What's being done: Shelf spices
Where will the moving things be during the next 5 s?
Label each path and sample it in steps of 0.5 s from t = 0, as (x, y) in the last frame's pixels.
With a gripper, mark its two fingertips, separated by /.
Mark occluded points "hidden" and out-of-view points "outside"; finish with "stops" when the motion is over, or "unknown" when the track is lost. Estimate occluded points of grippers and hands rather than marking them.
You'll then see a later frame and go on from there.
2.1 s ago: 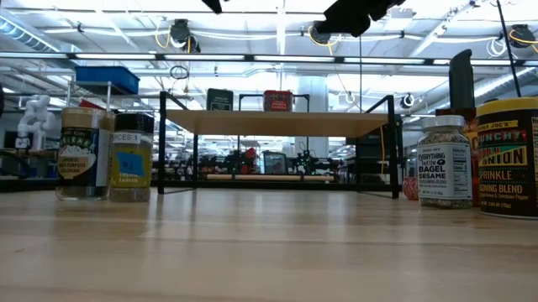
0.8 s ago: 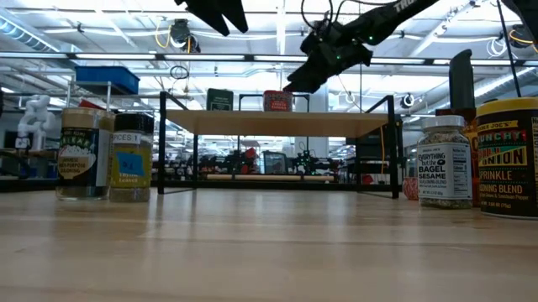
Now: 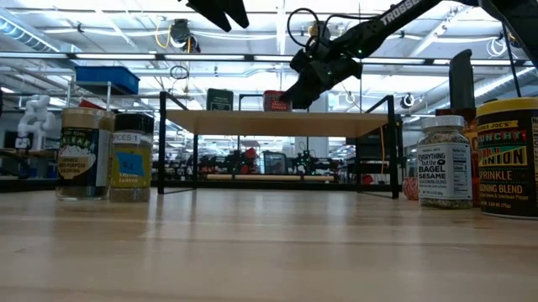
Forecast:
red smoked paprika tin: (277, 104) (277, 104) (277, 103) (284, 94) (297, 80) (330, 42) (378, 0) hidden (503, 10) (495, 45) (456, 39)
robot's left gripper: (231, 30)/(247, 27) (230, 30)/(247, 27) (230, 30)/(247, 27) (230, 30)/(247, 27) (229, 29)/(246, 28) (229, 29)/(245, 29) (230, 27)/(246, 26) (236, 19)/(253, 13) (239, 15)/(256, 7) stops
robot's right gripper: (280, 98)/(276, 107) (280, 99)/(277, 107) (278, 100)/(275, 106) (281, 99)/(278, 106) (295, 74)/(291, 83) (328, 29)/(321, 45) outside outside outside/(494, 9) (498, 32)/(487, 57) (461, 11)/(450, 34)

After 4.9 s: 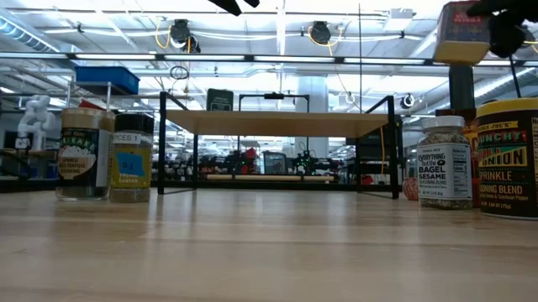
red smoked paprika tin: (463, 34) (428, 59) (394, 84) (388, 102) (389, 110) (386, 86) (384, 62) (382, 51) (376, 49) (370, 48) (366, 54)
robot's left gripper: (241, 13)/(258, 5) (241, 13)/(258, 5) (240, 14)/(257, 6) (237, 16)/(253, 9) (237, 15)/(254, 7) (279, 37)/(295, 15) (315, 58)/(330, 31) (338, 76)/(356, 46) (346, 83)/(369, 49) (345, 85)/(364, 61) (346, 84)/(363, 61)
robot's right gripper: (467, 16)/(458, 38) (422, 27)/(411, 49) (390, 70)/(383, 83) (394, 89)/(382, 100) (391, 104)/(382, 110) (390, 89)/(381, 100) (390, 51)/(377, 70) (392, 32)/(376, 55) (384, 36)/(369, 57) (378, 31)/(363, 53) (373, 34)/(358, 55)

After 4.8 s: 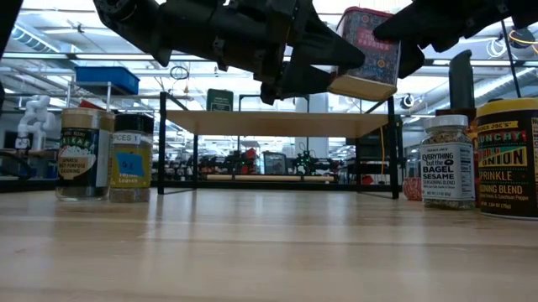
red smoked paprika tin: (367, 54) (366, 54) (366, 56) (368, 55) (370, 52) (377, 56) (388, 63) (399, 70) (407, 77) (416, 83) (426, 103)
robot's left gripper: (346, 84)/(364, 61) (346, 84)/(361, 65) (347, 84)/(362, 64) (348, 81)/(363, 61) (351, 77)/(365, 54) (351, 77)/(365, 54) (367, 92)/(383, 70) (373, 98)/(391, 78) (370, 103)/(394, 77) (349, 42)/(369, 8) (327, 7)/outside
robot's right gripper: (373, 36)/(359, 57) (372, 34)/(358, 55) (374, 36)/(359, 57) (383, 40)/(362, 66) (399, 23)/(375, 51) (409, 11)/(382, 46) (405, 43)/(378, 71) (407, 46)/(385, 69) (420, 56)/(397, 80) (424, 62)/(400, 84) (436, 69)/(408, 88)

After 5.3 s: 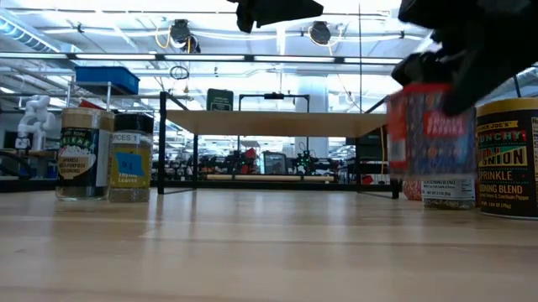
red smoked paprika tin: (430, 132) (430, 147) (430, 162) (430, 171) stops
robot's left gripper: (325, 9)/outside (325, 9)/outside (325, 8)/outside outside outside (204, 11)/(220, 1) (205, 45)/(218, 40) (208, 75)/(221, 75) (213, 82)/(223, 84) (210, 88)/(219, 86) (214, 104)/(221, 102)
robot's right gripper: (443, 115)/(412, 125) (438, 150)/(409, 152) (441, 154)/(408, 154) (420, 101)/(389, 109) outside/(363, 9) outside outside outside/(337, 6) stops

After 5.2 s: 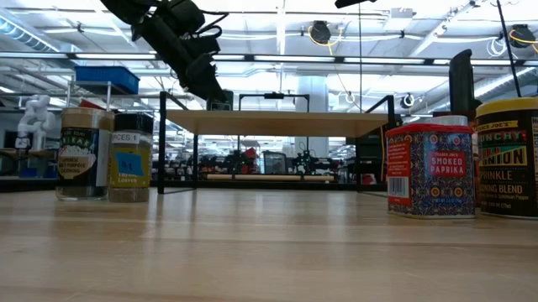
green black pepper tin: (219, 103) (219, 103) (219, 103) (219, 103) (220, 103) (217, 83) (214, 60) (210, 36) (180, 21) (144, 10) (112, 10)
robot's left gripper: (217, 102)/(224, 100) (218, 102)/(224, 100) (217, 102)/(223, 100) (218, 101)/(223, 99) (219, 100)/(224, 98) (219, 100)/(223, 99) (218, 87)/(222, 84) (213, 36)/(213, 26) outside outside outside
robot's right gripper: outside/(336, 6) outside/(337, 6) outside/(337, 7) outside/(337, 7) outside/(337, 7) outside/(338, 8) outside/(338, 8) outside/(340, 11) outside/(343, 14) outside/(346, 16) (348, 13)/(341, 31)

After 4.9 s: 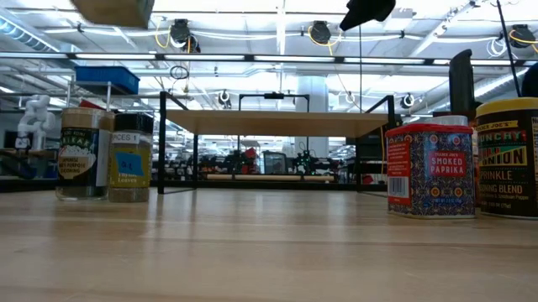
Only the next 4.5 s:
green black pepper tin: (115, 0) (100, 51) (85, 102) (76, 135) (79, 144) (79, 154) (76, 163) stops
robot's left gripper: outside (103, 51)/(91, 37) (97, 102)/(93, 103) (91, 117)/(90, 121) (89, 133)/(89, 139) (91, 135)/(91, 141) (87, 144)/(88, 150) (89, 140)/(91, 148) (98, 113)/(98, 119) (114, 32)/(111, 19)

